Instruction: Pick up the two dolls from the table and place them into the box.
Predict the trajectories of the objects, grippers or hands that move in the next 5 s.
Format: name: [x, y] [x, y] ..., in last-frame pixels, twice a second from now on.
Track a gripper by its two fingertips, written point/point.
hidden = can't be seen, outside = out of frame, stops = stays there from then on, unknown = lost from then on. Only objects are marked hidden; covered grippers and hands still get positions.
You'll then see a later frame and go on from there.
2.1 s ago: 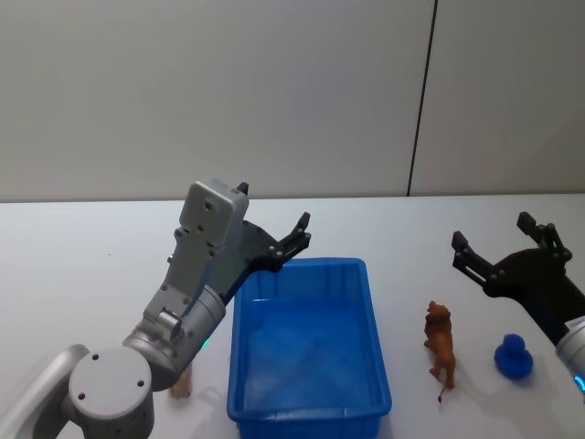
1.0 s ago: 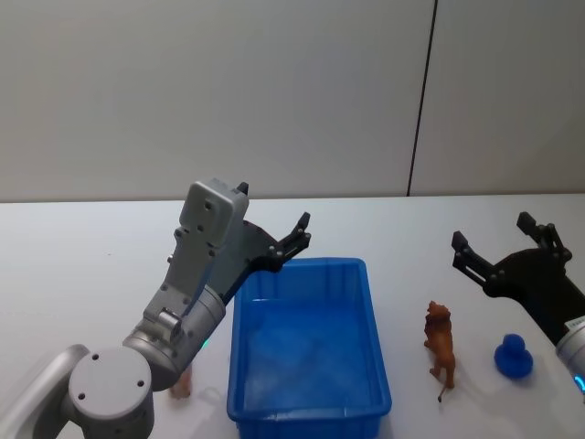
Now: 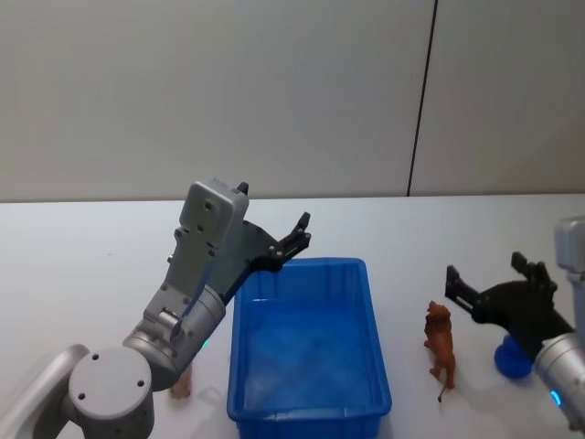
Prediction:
brown toy lion: [440, 342] [440, 342] [440, 342] [441, 341] [442, 338] [433, 310] [405, 272] [344, 264] [289, 338] stops
robot's right gripper: [450, 277]/[510, 263] [432, 311]/[491, 297] [423, 337]/[480, 324] [422, 354]/[467, 345] [435, 358]/[454, 354] [431, 332]/[447, 327] [404, 297]/[420, 290] [342, 288]/[357, 278] [295, 301]/[331, 276] [317, 295]/[369, 266] [380, 290]/[437, 267]

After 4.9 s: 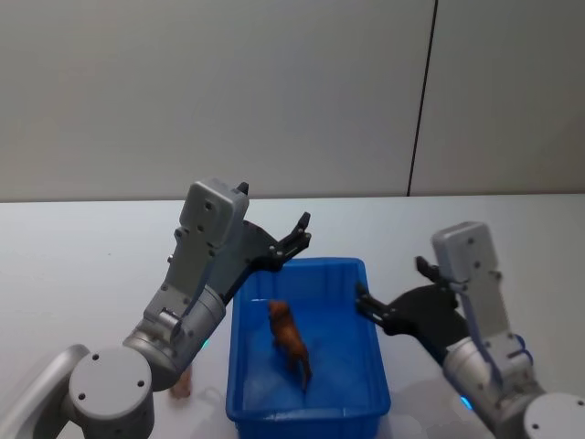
blue rubber duck: [514, 357] [514, 357] [514, 357] [514, 357] [515, 356] [511, 347] [481, 326] [429, 307] [376, 293] [339, 306] [324, 324]
robot's right gripper: [359, 289]/[416, 265] [440, 300]/[500, 283] [475, 321]/[536, 309] [478, 333]/[536, 321] [489, 342]/[531, 334] [496, 341]/[514, 337] [476, 313]/[487, 309] [426, 287]/[433, 283] [363, 286]/[369, 282] [317, 302]/[334, 288] [324, 301]/[364, 275]

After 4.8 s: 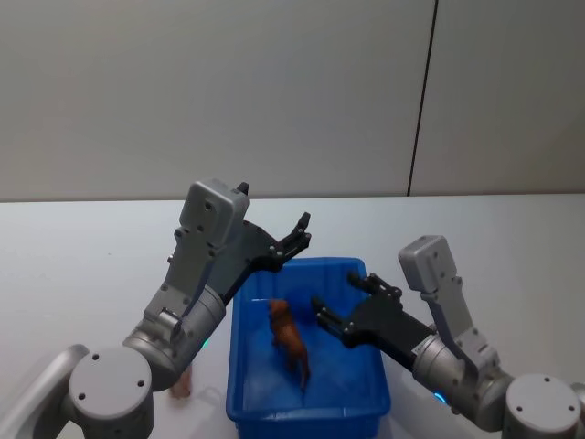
blue rubber duck: [329, 318] [317, 334] stops
pink toy pig: [180, 359] [180, 359] [180, 359] [180, 359] [180, 359] [180, 359] [180, 359] [180, 359] [178, 359] [172, 351] [176, 324]
robot's left gripper: [245, 185]/[304, 214] [245, 185]/[304, 214] [243, 186]/[301, 215] [216, 200]/[277, 224] [184, 235]/[246, 251] [150, 284]/[212, 293] [139, 314]/[201, 319] [142, 337]/[203, 341] [148, 349]/[196, 353] [160, 352]/[182, 354] [163, 318]/[185, 322]
robot's right gripper: [315, 303]/[347, 280] [343, 298]/[393, 271] [393, 298]/[448, 277] [410, 299]/[468, 281] [416, 300]/[474, 283] stops

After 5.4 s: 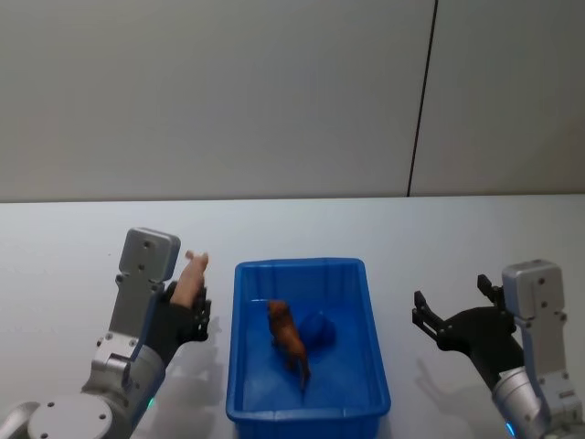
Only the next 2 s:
brown toy lion: [288, 338] [288, 338] [288, 334] [291, 321] [292, 320]
pink toy pig: [187, 286] [232, 279] [281, 299] [320, 379] [321, 379]
robot's left gripper: [179, 281]/[201, 286] [217, 251]/[239, 258] [257, 241]/[288, 257] [261, 229]/[312, 262] [261, 223]/[312, 258]

